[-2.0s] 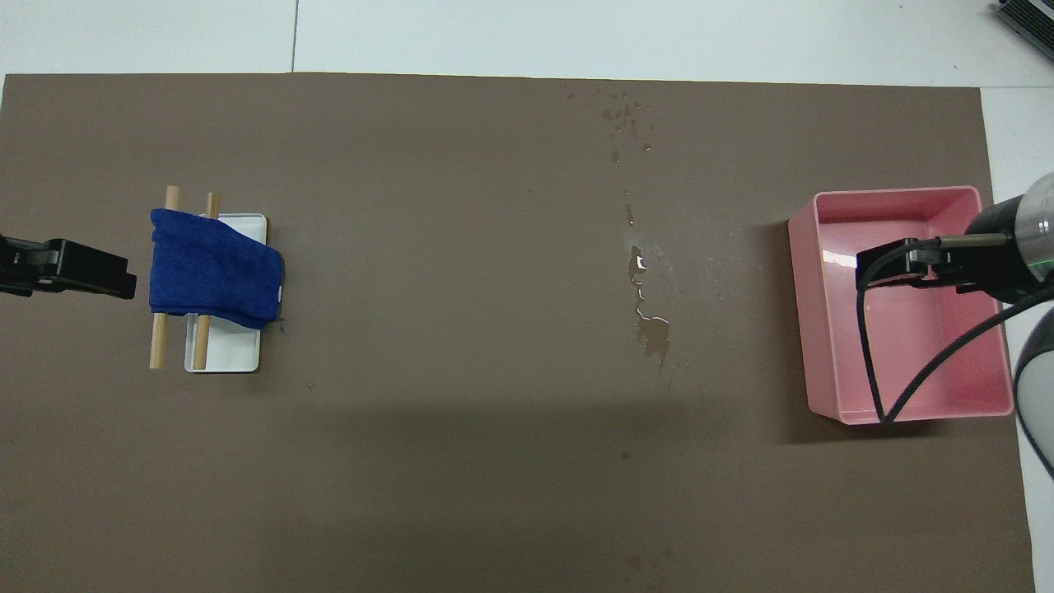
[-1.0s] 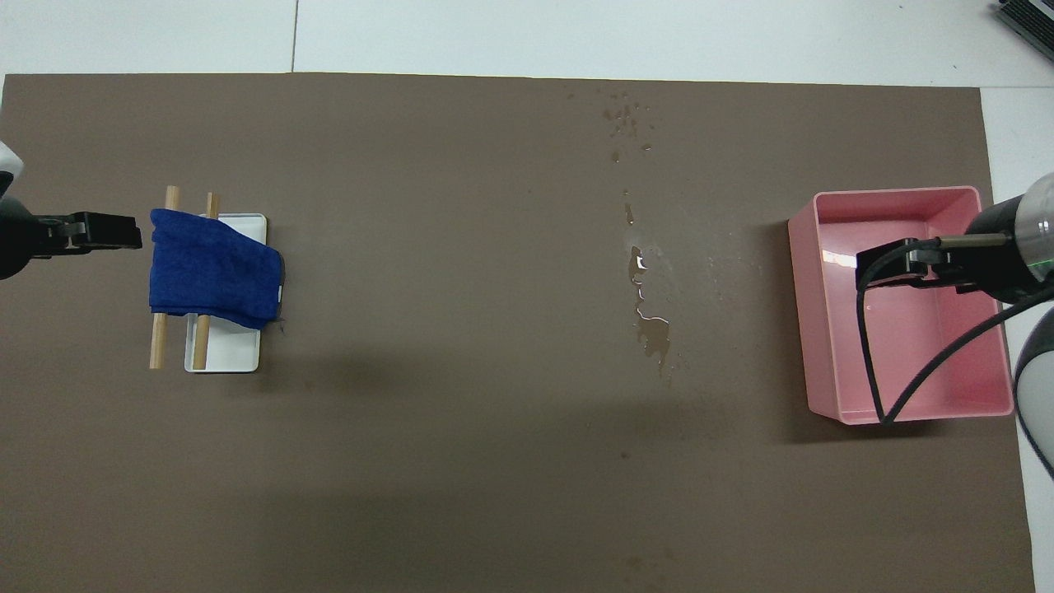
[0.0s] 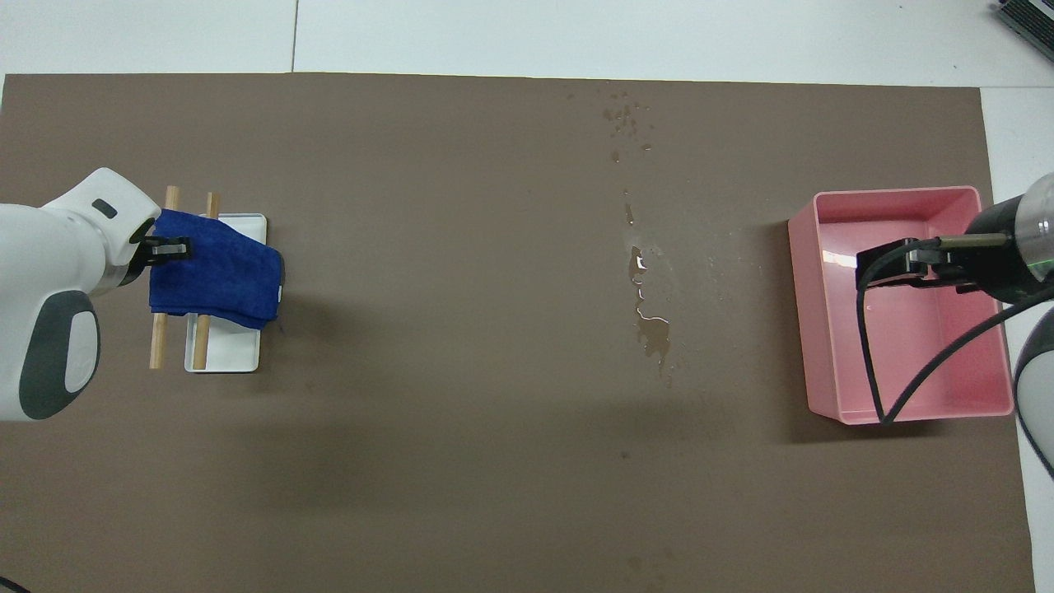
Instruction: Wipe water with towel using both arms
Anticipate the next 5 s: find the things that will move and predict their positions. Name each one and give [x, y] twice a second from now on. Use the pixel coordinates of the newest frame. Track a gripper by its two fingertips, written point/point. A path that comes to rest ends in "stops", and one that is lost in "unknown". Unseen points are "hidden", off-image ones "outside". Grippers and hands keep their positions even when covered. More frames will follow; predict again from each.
blue towel: [214, 269] [213, 267] [233, 260] [292, 242] [366, 228] [471, 225] [546, 235] [595, 265] [614, 283] [615, 281] [621, 272]
robot's left gripper: [180, 245]/[133, 249] [165, 243]/[151, 244] [149, 241]/[143, 241] [169, 202]/[167, 206] [337, 200]/[336, 206] [463, 198]/[465, 204] [512, 189]/[515, 195] [592, 238]/[594, 244] [611, 251]/[614, 257] stops
robot's right gripper: [957, 282]/[862, 279] [957, 282]/[862, 279] [957, 282]/[862, 279] [956, 283]/[862, 280] [910, 290]/[825, 267] [767, 296]/[710, 225] [680, 280]/[651, 193] [631, 270]/[611, 183] [629, 299]/[604, 211] [620, 291]/[602, 235] [615, 276]/[608, 256]

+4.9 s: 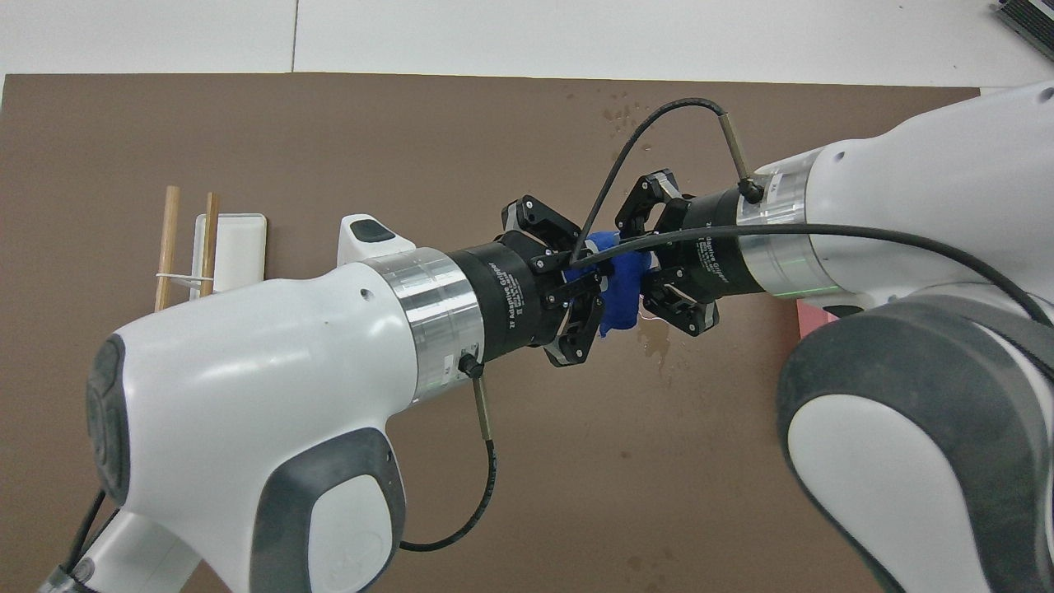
blue towel: [613, 280] [643, 248] [661, 205] [637, 131] [629, 108] [627, 194] [634, 254] [647, 283] [665, 333] [675, 383] [695, 413]
robot's left gripper: [611, 250]/[613, 257] [590, 221]/[605, 269] [469, 155]/[478, 252] [371, 175]/[319, 237] [234, 242]/[151, 246] [147, 275]/[53, 279] [102, 263]/[7, 272] [93, 266]/outside [113, 283]/[19, 290] [142, 288]/[48, 289] [145, 280]/[53, 277]
robot's right gripper: [613, 277]/[607, 256] [639, 262]/[632, 246] [674, 204]/[666, 190] [643, 139]/[635, 130] [625, 136]/[616, 129] [627, 217]/[618, 211] [639, 277]/[630, 271] [667, 324]/[658, 317] [679, 364]/[669, 357] [685, 413]/[675, 406] [698, 437]/[686, 430]

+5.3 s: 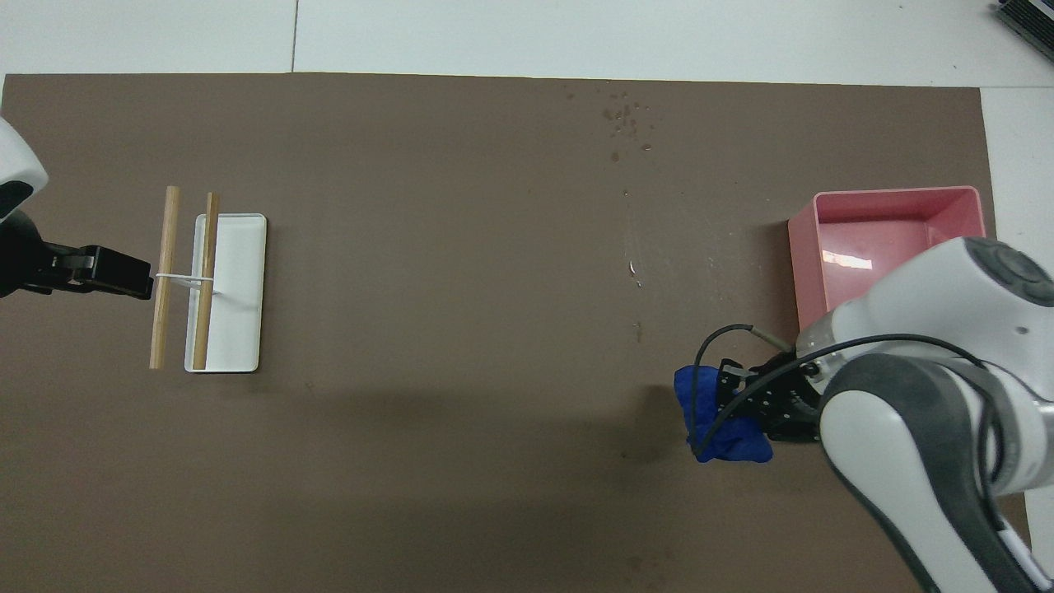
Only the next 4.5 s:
blue towel: [720, 415] [849, 367] [896, 341] [908, 322] [891, 330] [885, 337] stops
robot's right gripper: [740, 425]/[728, 417] [882, 376]/[869, 367] [935, 344]/[923, 338] [931, 335]/[920, 331] [904, 349]/[885, 342] [978, 340]/[911, 330] [1020, 290]/[936, 283] [1001, 267]/[907, 258] [1028, 285]/[931, 273] [1018, 287]/[922, 279]

